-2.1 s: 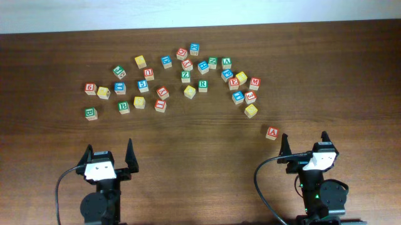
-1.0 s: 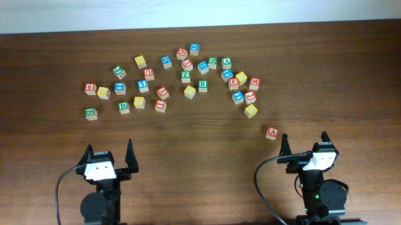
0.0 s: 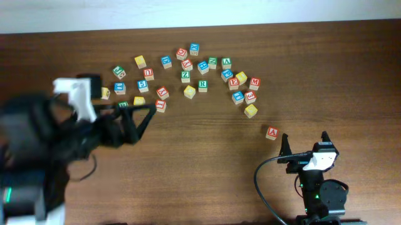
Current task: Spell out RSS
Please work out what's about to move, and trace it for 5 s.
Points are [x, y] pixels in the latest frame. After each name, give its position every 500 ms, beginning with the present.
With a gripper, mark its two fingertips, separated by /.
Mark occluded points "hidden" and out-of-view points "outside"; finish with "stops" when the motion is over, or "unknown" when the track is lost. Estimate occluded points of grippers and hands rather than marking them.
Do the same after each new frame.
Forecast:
robot's left gripper: [118, 105]/[149, 107] [143, 127]/[174, 118] [114, 122]/[144, 110] [135, 128]/[164, 118] [141, 122]/[171, 115] [141, 106]/[170, 98] [65, 139]/[89, 114] [88, 140]/[114, 120] [110, 134]/[140, 119] [126, 133]/[157, 122] [88, 149]/[114, 126]
robot's right gripper: [285, 134]/[319, 135] [285, 134]/[319, 135] [285, 134]/[319, 135] [285, 134]/[319, 135] [285, 134]/[319, 135] [285, 134]/[319, 135] [285, 134]/[319, 135] [285, 134]/[319, 135] [263, 140]/[289, 132] [266, 133]/[299, 114] [237, 73]/[258, 76]

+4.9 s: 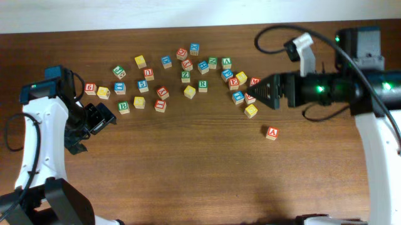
green R block: [203, 86] [203, 86] hidden hidden [203, 85] [203, 85] [203, 85] [203, 85] hidden hidden [217, 98]
robot's left gripper: [89, 148]/[115, 126] [88, 149]/[114, 126] [88, 148]/[114, 126] [88, 148]/[114, 126] [88, 149]/[114, 126] [90, 148]/[116, 125] [106, 130]/[135, 113] [72, 160]/[95, 134] [77, 159]/[99, 133] stops
robot's right gripper: [244, 84]/[267, 83] [186, 74]/[210, 79] [180, 94]/[196, 99] [188, 92]/[197, 95] [192, 83]/[221, 84] [298, 97]/[328, 110] [298, 97]/[328, 110] [299, 96]/[329, 109] [192, 74]/[215, 82] [203, 84]/[215, 90] [210, 90]/[215, 91]

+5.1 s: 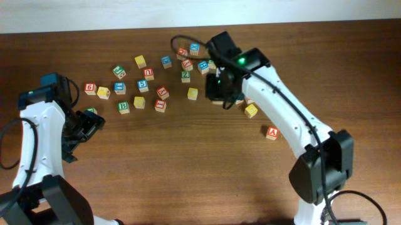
green R block: [217, 98] [207, 111] [197, 123] [190, 132] stops
yellow S block: [251, 111] [251, 111] [251, 111] [251, 111] [251, 111] hidden hidden [206, 133] hidden hidden hidden
robot's right gripper: [212, 94]/[218, 95] [187, 130]/[192, 130] [185, 132]/[195, 131] [181, 132]/[195, 132] [242, 107]/[259, 103] [244, 118]/[254, 114] [224, 125]/[230, 124] [205, 133]/[212, 133] [202, 123]/[206, 123] [200, 131]/[207, 131] [197, 138]/[212, 137]

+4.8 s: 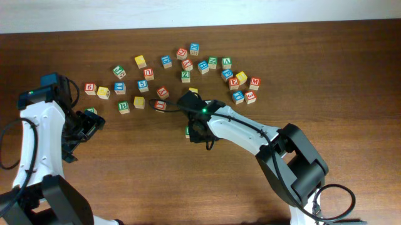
yellow S block: [139, 103] [139, 103] [139, 103] [139, 103] [139, 103] [139, 103] [139, 103] [139, 103] [139, 103] [152, 107] [186, 118]
robot's left gripper: [77, 159]/[99, 133] [77, 159]/[99, 133] [77, 159]/[99, 133] [77, 159]/[99, 133] [78, 156]/[99, 130] [102, 114]/[121, 92] [112, 85]/[142, 83] [129, 100]/[149, 102] [131, 101]/[146, 101] [137, 104]/[142, 104] [213, 113]/[218, 113]
robot's right gripper: [200, 137]/[209, 136] [197, 136]/[214, 134] [267, 76]/[296, 84] [285, 77]/[315, 87] [277, 75]/[305, 87] stops

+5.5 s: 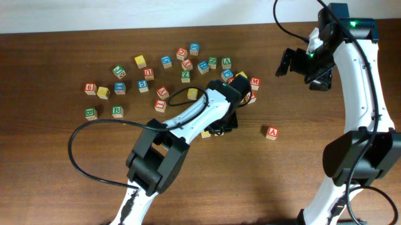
robot's left gripper: [216, 130]/[222, 130] [216, 130]/[223, 130] [215, 133]/[227, 134] [214, 119]/[228, 119] [136, 52]/[157, 46] [144, 128]/[144, 128] [168, 129]/[168, 129] [175, 133]/[175, 133] [183, 135]/[183, 135] [184, 136]/[184, 136] [188, 136]/[188, 136]
robot's right gripper: [277, 75]/[305, 87] [277, 75]/[305, 87] [277, 75]/[305, 87] [277, 75]/[305, 87] [277, 75]/[305, 87] [247, 108]/[258, 109] [242, 132]/[243, 132] [228, 135]/[228, 135] [226, 134]/[226, 134] [219, 135]/[220, 135] [219, 134]/[219, 134]

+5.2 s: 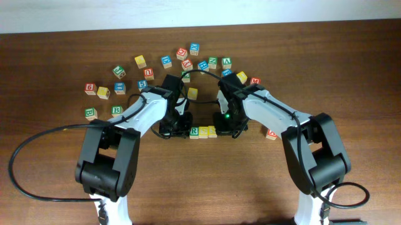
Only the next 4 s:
robot's left gripper: [188, 136]/[188, 136] [172, 131]/[172, 131] [164, 129]/[164, 129] [164, 129]/[164, 129] [164, 129]/[164, 129] [164, 129]/[164, 129] [183, 131]/[183, 131] stops
robot's right gripper: [219, 135]/[220, 135] [225, 118]/[225, 118] [212, 122]/[212, 122] [210, 125]/[210, 125] [210, 125]/[210, 125] [209, 124]/[209, 124] [233, 136]/[233, 136] [217, 132]/[218, 132] [217, 133]/[218, 133]

